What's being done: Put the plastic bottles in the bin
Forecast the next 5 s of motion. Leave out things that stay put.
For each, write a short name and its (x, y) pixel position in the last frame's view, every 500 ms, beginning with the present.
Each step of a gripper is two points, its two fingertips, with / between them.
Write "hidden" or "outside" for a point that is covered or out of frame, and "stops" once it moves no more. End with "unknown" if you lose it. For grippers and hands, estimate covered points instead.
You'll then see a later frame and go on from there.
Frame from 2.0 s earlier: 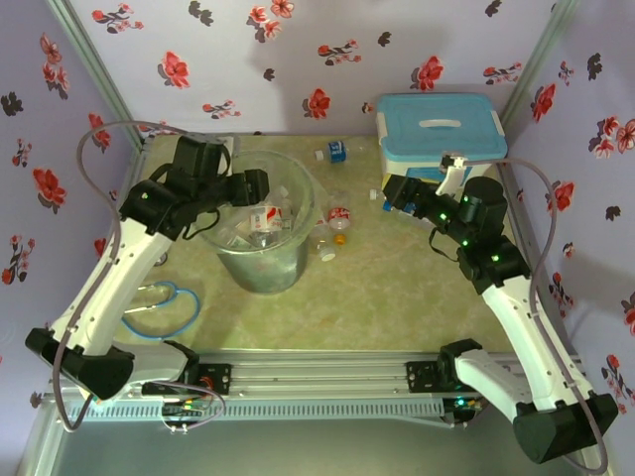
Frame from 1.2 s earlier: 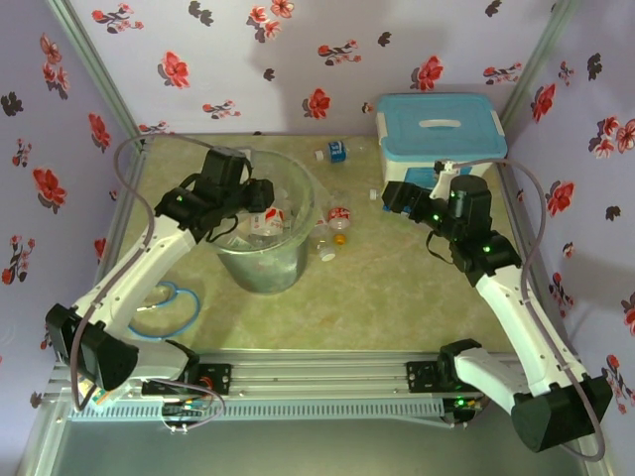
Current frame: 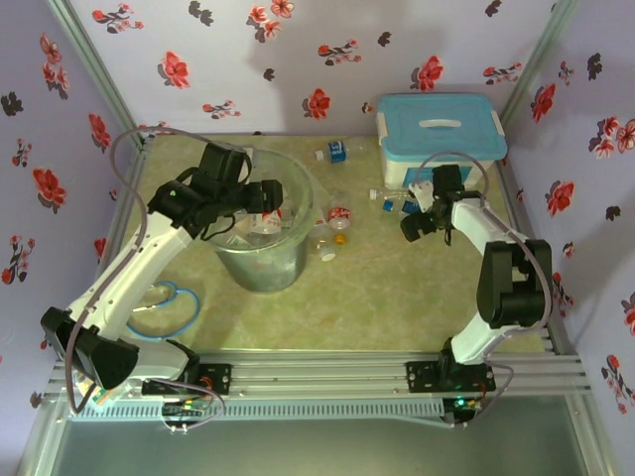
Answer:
blue-capped bottle with flower label: (412, 211) (404, 212) (397, 212) (392, 212) (390, 215) (389, 217) (388, 196) (360, 155) (333, 164) (311, 158) (293, 158)
robot's left gripper: (248, 193)/(277, 193) (244, 195)/(274, 195) (247, 194)/(277, 194) (245, 192)/(276, 191) (243, 190)/(273, 190) (242, 189)/(273, 189) (249, 188)/(281, 186) (291, 167)/(319, 166) (327, 159)/(350, 158) (333, 151)/(348, 151) (272, 143)/(289, 140)
robot's right gripper: (410, 230)/(439, 217) (413, 231)/(435, 215) (412, 229)/(426, 219) (408, 224)/(428, 207) (398, 223)/(412, 202) (395, 239)/(405, 224) (396, 217)/(407, 206) (355, 180)/(372, 169) (329, 189)/(345, 176) (320, 192)/(348, 170) (347, 190)/(382, 165)

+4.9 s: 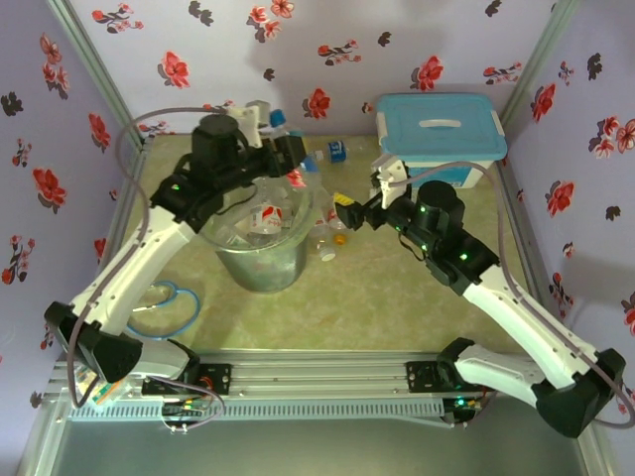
blue-capped bottle with flower label: (294, 154) (290, 174) (287, 194) (285, 206) stops
robot's left gripper: (290, 146)/(306, 143) (270, 170)/(289, 170) (266, 173)/(294, 175) (278, 186)/(293, 187) (283, 189)/(297, 190) (272, 179)/(295, 179) (265, 185)/(292, 186) (258, 187)/(285, 188) (256, 183)/(283, 183) stops
robot's right gripper: (339, 193)/(373, 167) (364, 208)/(400, 187) (368, 212)/(403, 192) (378, 206)/(416, 189) (401, 199)/(441, 189) (419, 193)/(453, 205) (418, 191)/(434, 215) (410, 186)/(420, 211) (410, 181)/(418, 202) (412, 187)/(418, 202) (419, 184)/(425, 199)

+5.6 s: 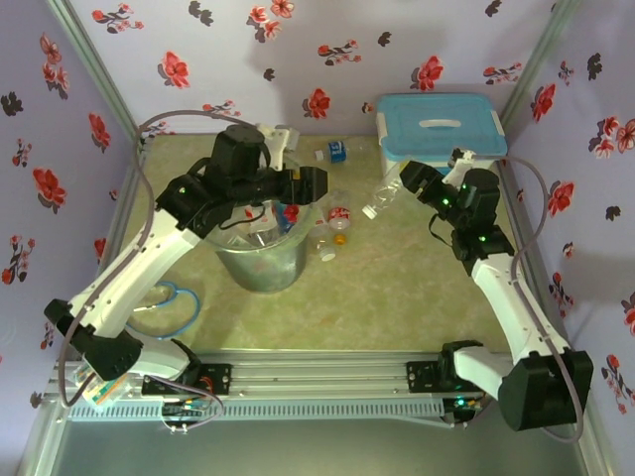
unlabelled clear bottle with white cap: (388, 188) (365, 187) (351, 185) (347, 179) (287, 174) (284, 196) (286, 204) stops
robot's left gripper: (300, 176)/(327, 179) (331, 178)/(356, 182) (348, 184)/(366, 187) (348, 179)/(362, 181) (281, 174)/(298, 172) (265, 185)/(287, 183) (265, 182)/(283, 181) (276, 185)/(291, 183) (269, 180)/(292, 178) (241, 183)/(268, 180) (235, 193)/(262, 190)
robot's right gripper: (404, 165)/(416, 172) (371, 162)/(379, 162) (361, 160)/(368, 159) (359, 156)/(372, 154) (375, 154)/(401, 155) (384, 162)/(413, 165) (385, 164)/(414, 169) (382, 170)/(411, 176) (371, 180)/(397, 187) (345, 204)/(368, 208) (333, 213)/(357, 219)

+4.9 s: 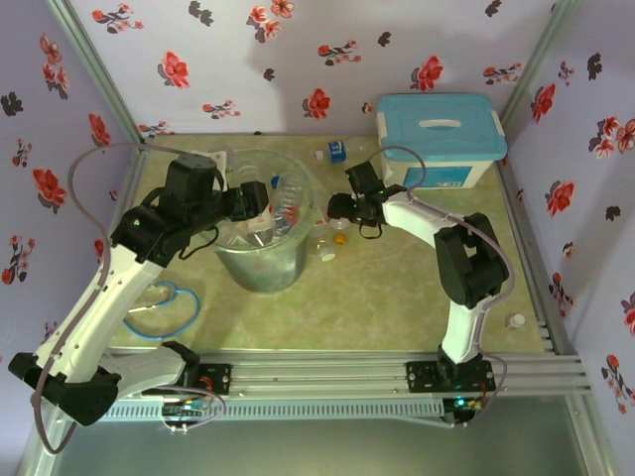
large bottle with white label: (320, 227) (319, 227) (318, 228) (316, 228) (317, 227) (322, 219) (337, 210) (356, 197) (364, 170) (358, 161) (355, 158)
orange-capped bottle with red label: (339, 216) (338, 212) (336, 208) (335, 206) (336, 206) (339, 203) (348, 203) (355, 202) stops
robot's left gripper: (235, 194)/(262, 190) (236, 192)/(263, 189) (242, 189)/(268, 185) (239, 188)/(266, 184) (226, 190)/(253, 184) (226, 191)/(252, 186) (226, 191)/(252, 186) (243, 185)/(268, 178) (306, 160)/(331, 154) (343, 161)/(366, 157) (344, 157)/(362, 153)
robot's right gripper: (335, 211)/(359, 216) (336, 218)/(355, 222) (343, 209)/(371, 215) (325, 215)/(351, 215) (315, 229)/(335, 231) (309, 230)/(329, 234) (319, 233)/(336, 237) (354, 208)/(370, 214) (364, 184)/(379, 189) (355, 180)/(367, 184) (354, 176)/(365, 180)

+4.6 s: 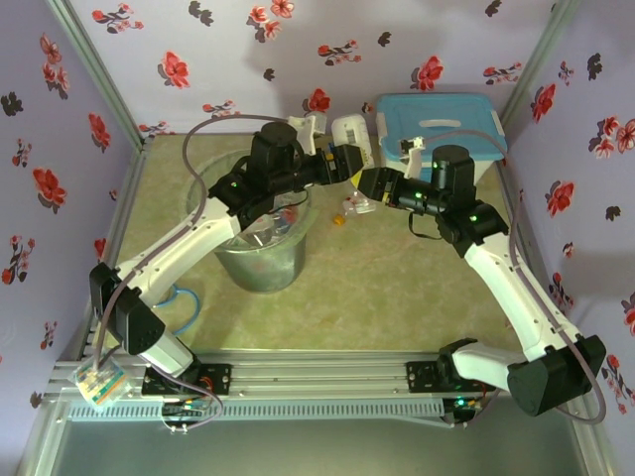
blue-capped bottle with flower label: (282, 207) (282, 207) (282, 207) (282, 207) (282, 207) (282, 207) (282, 207) (288, 211) (297, 217) stops
unlabelled clear bottle with white cap: (284, 203) (284, 203) (284, 203) (284, 203) (284, 203) (284, 203) (284, 203) (291, 206) (302, 209) stops
large bottle with white label: (356, 161) (355, 158) (351, 157) (312, 151) (261, 162) (220, 191) (222, 202) (230, 206) (240, 211) stops
translucent bin with liner: (257, 220) (257, 220) (257, 220) (257, 220) (257, 220) (257, 220) (257, 220) (262, 224) (270, 230) stops
ribbed bottle with red and white label: (256, 206) (256, 206) (256, 206) (256, 206) (256, 206) (256, 206) (256, 206) (262, 209) (272, 213) stops
robot's left gripper: (344, 160)/(365, 156) (344, 156)/(363, 152) (349, 155)/(366, 150) (334, 148)/(349, 142) (233, 155)/(252, 147) (208, 196)/(232, 189) (198, 191)/(226, 183) (215, 198)/(231, 193) (232, 200)/(247, 195) (216, 194)/(238, 189) (225, 205)/(240, 201)
robot's right gripper: (355, 179)/(367, 183) (354, 175)/(365, 179) (350, 175)/(361, 178) (353, 172)/(369, 176) (367, 167)/(387, 170) (383, 173)/(407, 180) (382, 177)/(407, 184) (381, 179)/(406, 187) (378, 183)/(402, 191) (377, 185)/(401, 194) (376, 194)/(398, 206)

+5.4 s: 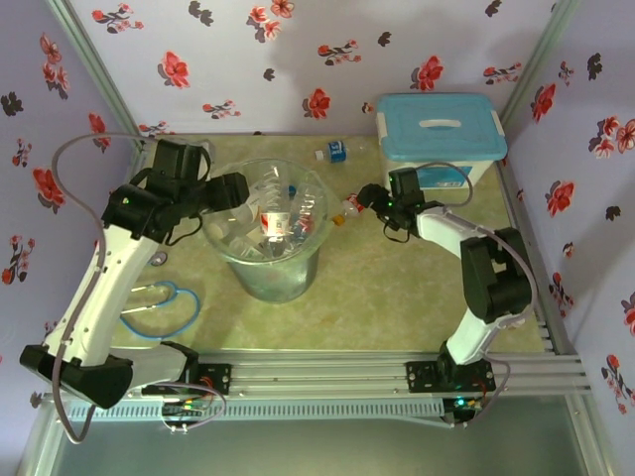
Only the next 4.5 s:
orange-capped bottle with red label: (355, 202) (356, 200) (357, 196) (362, 185) (367, 175) (358, 164) (346, 152) (323, 155) (283, 177) (244, 200)
robot's left gripper: (214, 193)/(241, 187) (211, 188)/(243, 182) (213, 190)/(245, 185) (223, 185)/(252, 180) (256, 168)/(279, 161) (317, 173)/(340, 169) (332, 162)/(349, 156) (337, 156)/(348, 151) (310, 163)/(323, 158) (235, 209)/(257, 206)
robot's right gripper: (364, 198)/(383, 213) (355, 190)/(375, 206) (352, 187)/(368, 199) (359, 187)/(372, 197) (365, 166)/(377, 174) (353, 136)/(358, 145) (341, 130)/(341, 138) (337, 128)/(335, 138) (355, 111)/(353, 126) (366, 130)/(373, 143)

